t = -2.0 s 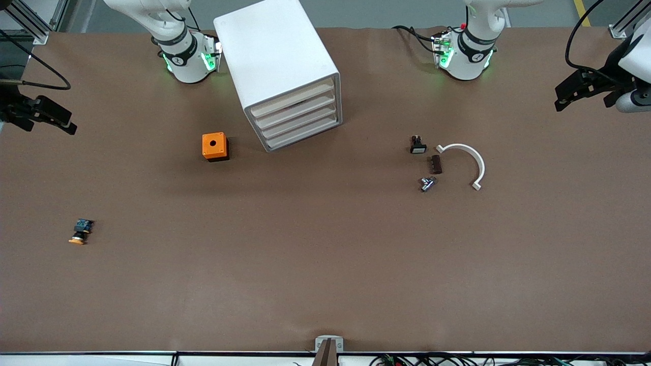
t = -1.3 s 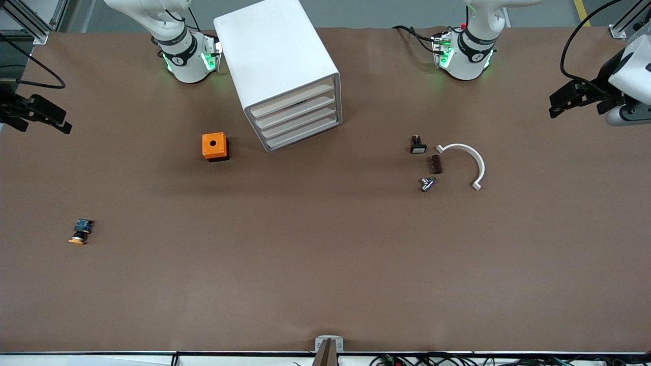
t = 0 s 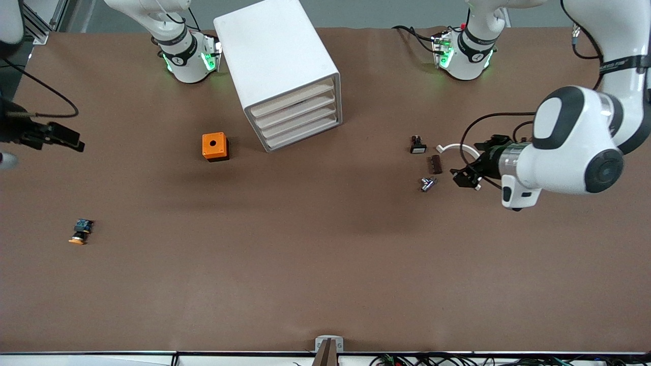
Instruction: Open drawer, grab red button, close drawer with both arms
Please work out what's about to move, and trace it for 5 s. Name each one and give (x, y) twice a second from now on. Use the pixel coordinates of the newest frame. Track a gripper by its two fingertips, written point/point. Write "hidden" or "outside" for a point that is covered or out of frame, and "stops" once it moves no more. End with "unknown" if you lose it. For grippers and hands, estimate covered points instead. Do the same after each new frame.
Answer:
white drawer: (283, 86) (283, 86) (283, 86) (283, 86) (283, 86) (283, 86) (289, 98) (296, 112) (303, 128) stops
red push button: hidden hidden hidden hidden hidden hidden hidden (308, 127) (312, 141) stops
robot's left gripper: (452, 171)/(474, 147) (401, 167)/(415, 139) (357, 168)/(361, 139) (327, 156)/(322, 130) (316, 128)/(311, 111) (312, 115)/(308, 102) (309, 107)/(308, 104) (321, 130)/(320, 127) (330, 152)/(329, 149) (336, 171)/(331, 153) (374, 205)/(375, 176)
robot's right gripper: (43, 146)/(81, 148) (50, 163)/(87, 166) (60, 160)/(95, 171) (72, 156)/(105, 170) (73, 156)/(105, 170) (76, 155)/(108, 170) (99, 156)/(130, 174) (147, 153)/(176, 173) (199, 143)/(225, 164) (249, 141)/(272, 163) (286, 139)/(306, 161)

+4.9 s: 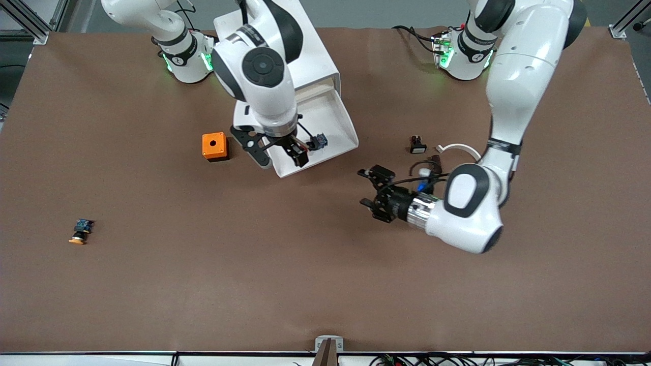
white drawer: (304, 130) (304, 130) (304, 130) (304, 130) (304, 130) (304, 130) (304, 130) (304, 130) (295, 112) (290, 101) (285, 90)
red push button: (313, 143) (313, 143) (313, 143) (313, 143) (313, 143) (314, 143) (309, 146) (220, 185) (129, 224) (122, 229) (114, 235)
robot's left gripper: (360, 199)/(358, 172) (411, 208)/(420, 174) (436, 206)/(450, 175) (436, 200)/(457, 175) (407, 200)/(434, 183) (356, 188)/(384, 177) (338, 178)/(364, 168) (325, 165)/(351, 155) (312, 148)/(337, 138) (300, 127)/(325, 117) (299, 119)/(323, 108)
robot's right gripper: (276, 140)/(297, 163) (304, 130)/(323, 152) (307, 129)/(325, 151) (307, 131)/(326, 152) (309, 134)/(327, 155) (315, 139)/(324, 150) (303, 137)/(314, 147) (221, 172)/(236, 179) (127, 214)/(143, 216) (104, 228)/(119, 229) (104, 232)/(118, 232)

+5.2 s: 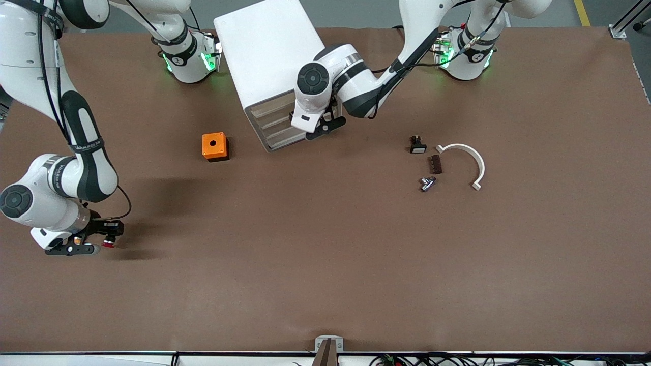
robot's left gripper: (299, 120)/(323, 108) (322, 157)/(347, 143) (396, 175)/(427, 162) (480, 162)/(516, 150) (523, 141)/(564, 131) (548, 118)/(592, 111) (540, 106)/(583, 102) (537, 105)/(581, 102) (537, 108)/(580, 105) stops
robot's right gripper: (104, 232)/(119, 232) (95, 233)/(123, 232) (73, 222)/(105, 220) (43, 183)/(79, 184) (9, 167)/(51, 168) (6, 159)/(49, 161) (0, 135)/(43, 138) (5, 121)/(48, 123) (20, 123)/(62, 125) (17, 121)/(59, 123) (21, 116)/(62, 118)

